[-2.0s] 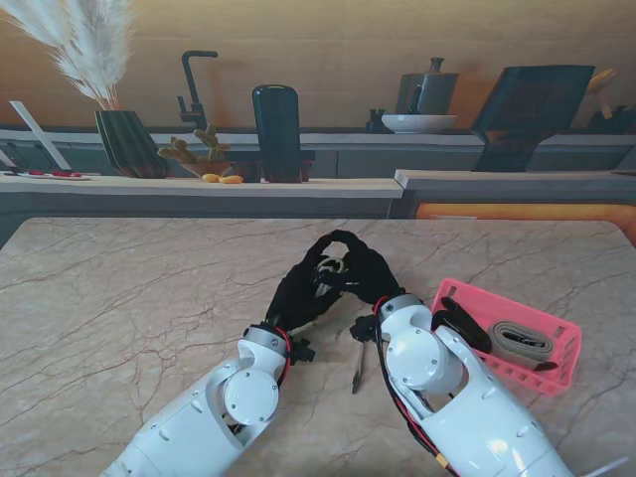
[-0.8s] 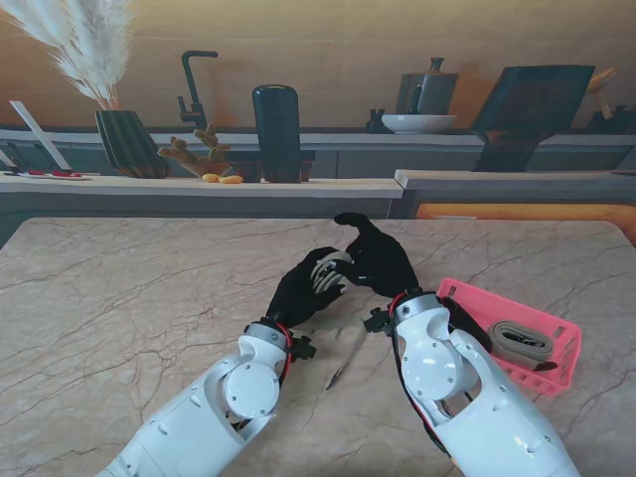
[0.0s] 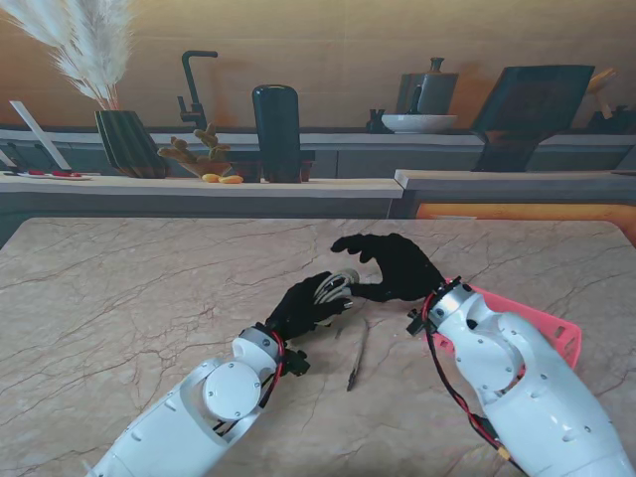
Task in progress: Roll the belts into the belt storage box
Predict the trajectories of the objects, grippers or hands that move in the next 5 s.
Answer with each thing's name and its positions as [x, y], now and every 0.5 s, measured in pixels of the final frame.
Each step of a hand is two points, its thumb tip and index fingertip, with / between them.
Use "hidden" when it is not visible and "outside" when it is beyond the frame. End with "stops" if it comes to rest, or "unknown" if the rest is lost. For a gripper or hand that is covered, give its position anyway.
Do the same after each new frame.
beige woven belt: [339, 300] [340, 302] [339, 301] [341, 287] [343, 265] [337, 260] [331, 255] [323, 252] [308, 260] [304, 268] [307, 270]
left hand: [350, 304]/[330, 273] [352, 306]/[333, 276] [348, 308]/[333, 277] [349, 297]/[332, 265] [343, 296]/[328, 263] [340, 282]/[324, 259] [337, 268]/[320, 254] [333, 257]/[313, 248] [319, 255]/[291, 233] [319, 257]/[292, 224] [324, 256]/[304, 224]
right hand: [347, 289]/[333, 248] [352, 299]/[334, 265] [343, 299]/[331, 274] [346, 276]/[336, 254] [353, 247]/[347, 224] [346, 242]/[341, 219] [339, 237]/[335, 214] [332, 237]/[328, 213] [320, 260]/[310, 232] [308, 285]/[305, 242] [308, 288]/[311, 246]

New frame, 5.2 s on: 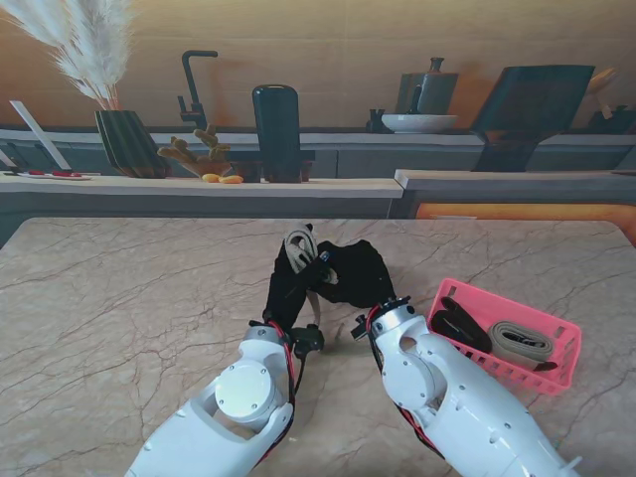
beige woven belt: [309, 270] [310, 267] [311, 268] [315, 270] [325, 268] [325, 267] [317, 269] [308, 272] [305, 282] [303, 294] [305, 293]
left hand: [326, 255]/[310, 226] [325, 253]/[306, 226] [323, 253]/[305, 231] [325, 257]/[308, 235] [332, 261]/[310, 238] [329, 259]/[306, 238] [323, 254]/[303, 232] [319, 250]/[302, 221] [317, 253]/[301, 228] [313, 252]/[304, 239] [316, 245]/[314, 237]
right hand: [310, 285]/[315, 246] [315, 279]/[320, 242] [316, 279]/[323, 243] [322, 277]/[329, 244] [335, 267]/[345, 237] [333, 262]/[346, 237] [323, 268]/[334, 242] [308, 280]/[318, 250] [303, 297]/[314, 264] [305, 314]/[318, 281] [333, 301]/[337, 292]

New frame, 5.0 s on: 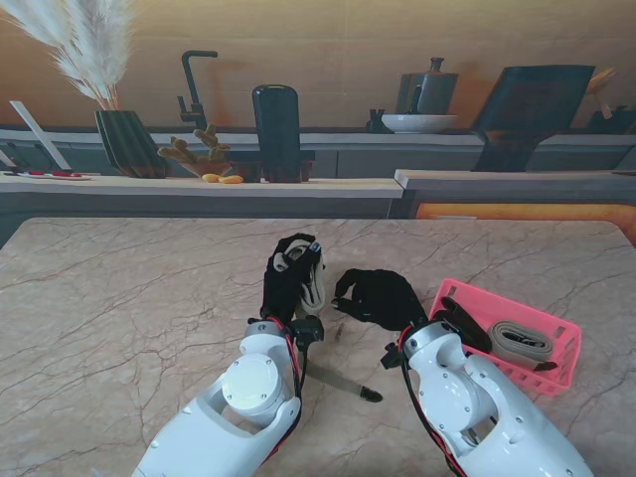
beige woven belt: [305, 293] [308, 296] [313, 300] [319, 303] [325, 313] [319, 319] [322, 320] stops
left hand: [316, 245]/[314, 237] [322, 255]/[317, 239] [331, 270]/[321, 240] [344, 280]/[336, 243] [348, 291]/[341, 254] [346, 289]/[336, 259] [340, 283]/[350, 261] [337, 284]/[345, 262] [333, 283]/[341, 264] [327, 281]/[336, 263] [324, 276]/[332, 258]
right hand: [333, 302]/[337, 293] [330, 295]/[330, 278] [324, 296]/[323, 263] [331, 297]/[330, 264] [350, 285]/[343, 258] [357, 303]/[338, 262] [345, 307]/[325, 255] [337, 317]/[314, 269] [338, 313]/[315, 269] [335, 312]/[320, 264] [332, 306]/[317, 264]

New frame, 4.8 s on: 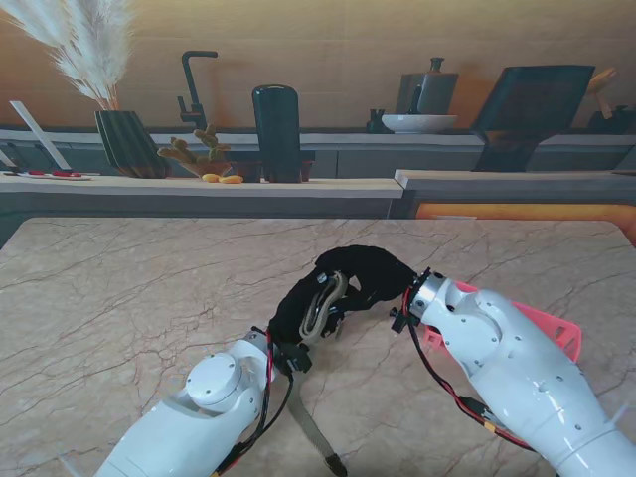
beige woven belt: [321, 325] [321, 322] [322, 321] [325, 319] [331, 309] [342, 292] [343, 285] [342, 273] [334, 266] [326, 260] [312, 265]
left hand: [323, 277]/[333, 261] [327, 274]/[330, 252] [324, 270]/[328, 247] [325, 266]/[328, 245] [321, 265]/[332, 252] [327, 272]/[341, 269] [326, 267]/[324, 260] [315, 262]/[339, 270] [312, 262]/[343, 270] [310, 261]/[343, 269] [310, 257]/[317, 257]
right hand: [333, 308]/[317, 264] [331, 303]/[318, 264] [330, 302]/[324, 265] [334, 302]/[330, 266] [344, 292]/[335, 270] [353, 276]/[344, 257] [353, 271]/[343, 251] [351, 258]/[341, 237] [339, 252]/[331, 232] [329, 250]/[321, 229] [316, 268]/[309, 244]

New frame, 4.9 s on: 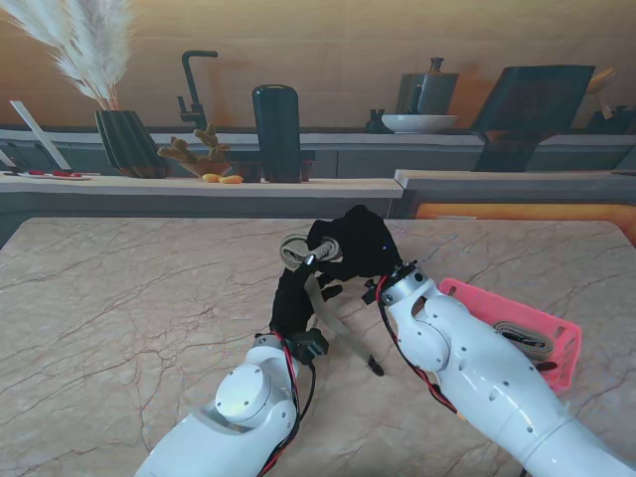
beige woven belt: [313, 264] [309, 266] [307, 267] [307, 271] [313, 272] [321, 287] [327, 305] [331, 311] [329, 317] [325, 323] [324, 323]
left hand: [310, 258]/[320, 260] [310, 252]/[304, 244] [311, 252]/[295, 232] [314, 259]/[294, 222] [324, 263]/[308, 227] [342, 274]/[321, 247] [343, 288]/[327, 264] [346, 297]/[331, 270] [343, 302]/[329, 277] [339, 308]/[323, 285] [335, 296]/[325, 283]
right hand: [317, 266]/[309, 243] [310, 277]/[308, 244] [305, 283]/[301, 244] [306, 289]/[289, 243] [316, 295]/[299, 253] [338, 298]/[324, 249] [365, 299]/[338, 261] [358, 302]/[334, 262] [351, 310]/[324, 273] [346, 318]/[319, 283] [342, 315]/[320, 285]

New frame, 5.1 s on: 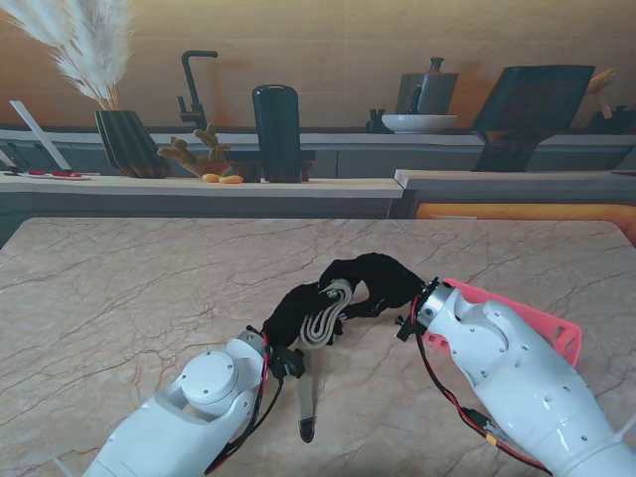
beige woven belt: [324, 323] [320, 322] [318, 323] [323, 320] [327, 319] [330, 318] [329, 316] [335, 310] [341, 305] [342, 306] [345, 300]
left hand: [334, 293]/[326, 282] [329, 287]/[324, 280] [331, 288]/[324, 279] [334, 280]/[328, 276] [332, 272]/[336, 279] [339, 273]/[338, 277] [340, 270]/[338, 275] [330, 267]/[339, 277] [323, 268]/[340, 279] [330, 283]/[340, 280] [324, 276]/[340, 275]
right hand: [341, 314]/[320, 285] [333, 313]/[314, 283] [329, 315]/[313, 284] [330, 312]/[317, 280] [337, 314]/[327, 276] [342, 314]/[333, 272] [342, 310]/[334, 268] [348, 304]/[333, 269] [354, 299]/[333, 271] [358, 299]/[335, 274] [362, 292]/[338, 270]

